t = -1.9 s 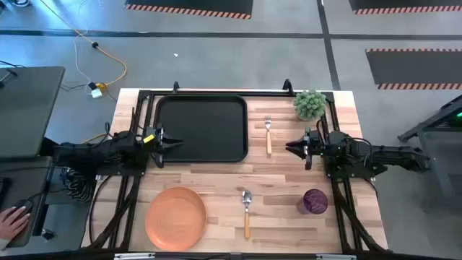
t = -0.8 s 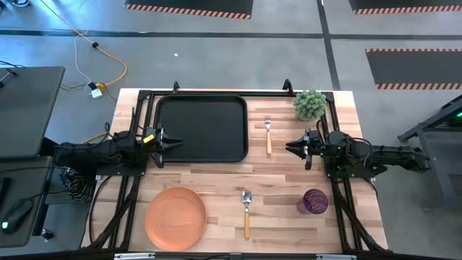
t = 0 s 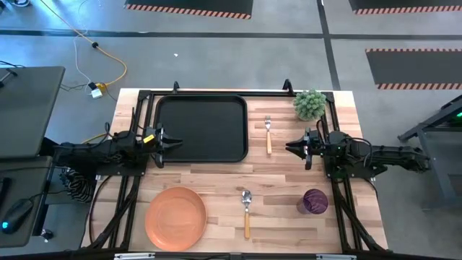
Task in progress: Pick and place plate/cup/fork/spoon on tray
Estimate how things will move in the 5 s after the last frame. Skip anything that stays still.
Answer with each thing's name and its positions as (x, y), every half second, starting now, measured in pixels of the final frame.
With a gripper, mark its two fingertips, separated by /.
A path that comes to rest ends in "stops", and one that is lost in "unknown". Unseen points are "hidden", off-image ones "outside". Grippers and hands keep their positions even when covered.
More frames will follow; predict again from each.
robot's right gripper: (285, 148)/(286, 145) (285, 148)/(286, 145) (285, 148)/(286, 145) (285, 148)/(286, 145) (286, 148)/(286, 145) (293, 131)/(293, 129) (322, 103)/(321, 100) (304, 93)/(306, 92) (284, 105)/(287, 105) (269, 120)/(273, 120) (265, 132)/(269, 131)

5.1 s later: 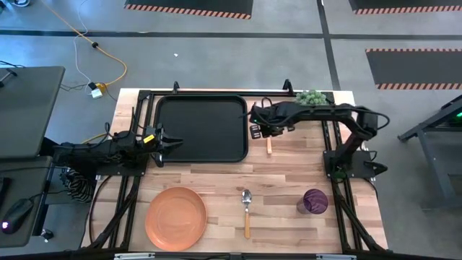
fork with wooden handle: (269, 135) (269, 135) (269, 135) (269, 135) (269, 135) (270, 134) (263, 133) (245, 127) (237, 117) (240, 113) (238, 120)
robot's right gripper: (265, 134)/(269, 133) (266, 137)/(270, 136) (264, 137)/(270, 136) (265, 137)/(271, 136) (266, 137)/(270, 137) (268, 136)/(269, 136) (262, 133)/(263, 133) (243, 124)/(244, 124) (233, 116)/(234, 116) (240, 110)/(241, 110) (237, 119)/(237, 119)

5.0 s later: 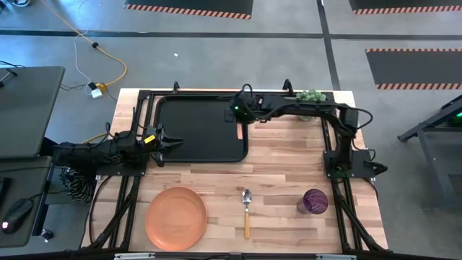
fork with wooden handle: (238, 120) (237, 127) stops
robot's right gripper: (237, 119)/(237, 119) (235, 128)/(236, 128) (234, 132)/(235, 132) (233, 132)/(235, 132) (233, 131)/(236, 131) (233, 130)/(237, 131) (234, 123)/(238, 123) (234, 106)/(238, 104) (262, 91)/(266, 90) (273, 102)/(278, 102) (264, 114)/(269, 114)

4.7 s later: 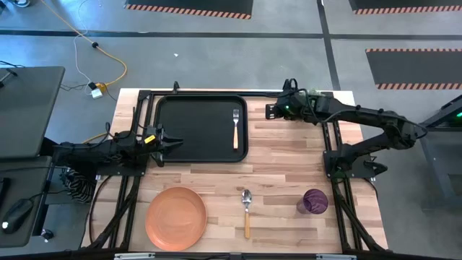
robot's right gripper: (271, 109)/(276, 108) (259, 116)/(265, 116) (250, 123)/(256, 123) (240, 112)/(246, 111) (243, 115)/(250, 114) (244, 121)/(251, 120) (244, 124)/(250, 123) (243, 124)/(250, 124) (244, 125)/(248, 124) (245, 125)/(248, 125) (248, 126)/(249, 125)

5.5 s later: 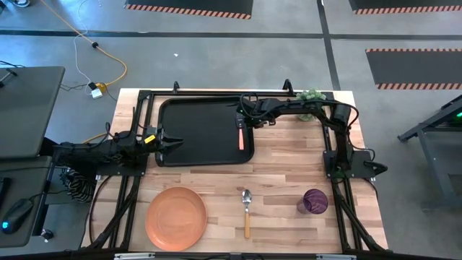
fork with wooden handle: (240, 130) (247, 130) (253, 131) (255, 131) (259, 131) (266, 133) (270, 132) stops
black tray: (205, 131) (212, 132) (217, 133) (219, 133) (224, 133) (230, 132) (233, 129) stops
robot's left gripper: (183, 140)/(183, 142) (183, 140)/(183, 142) (183, 140)/(183, 142) (183, 140)/(183, 142) (183, 140)/(183, 142) (183, 140)/(183, 142) (183, 140)/(183, 142) (183, 140)/(183, 142) (183, 140)/(183, 142) (182, 138)/(182, 139) (179, 130)/(179, 132)
robot's right gripper: (251, 126)/(252, 126) (258, 126)/(260, 125) (262, 126)/(263, 126) (264, 126)/(265, 126) (268, 126)/(269, 126) (279, 129)/(280, 129) (277, 127)/(278, 127) (278, 124)/(279, 124) (276, 124)/(281, 125) (273, 120)/(279, 121) (256, 114)/(262, 115)

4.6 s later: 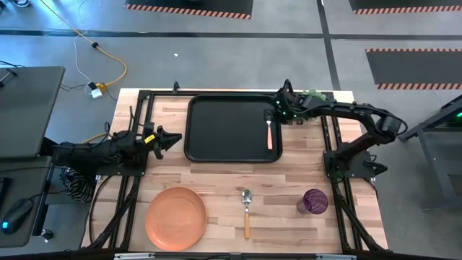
orange plate: (176, 219) (176, 219) (176, 219) (176, 219) (176, 219) (176, 219) (176, 219) (176, 219) (176, 219) (180, 217) (188, 211)
robot's left gripper: (182, 135)/(182, 136) (180, 131)/(179, 133) (173, 133)/(172, 135) (177, 143)/(175, 148) (170, 161)/(169, 166) (173, 173)/(173, 178) (174, 181)/(174, 187) (176, 183)/(176, 188) (178, 184)/(178, 189) (178, 184)/(178, 190) (178, 189)/(178, 190)
robot's right gripper: (270, 120)/(276, 121) (253, 114)/(258, 115) (245, 128)/(249, 128) (243, 129)/(247, 129) (241, 128)/(244, 127) (240, 133)/(243, 131) (240, 134)/(243, 132) stops

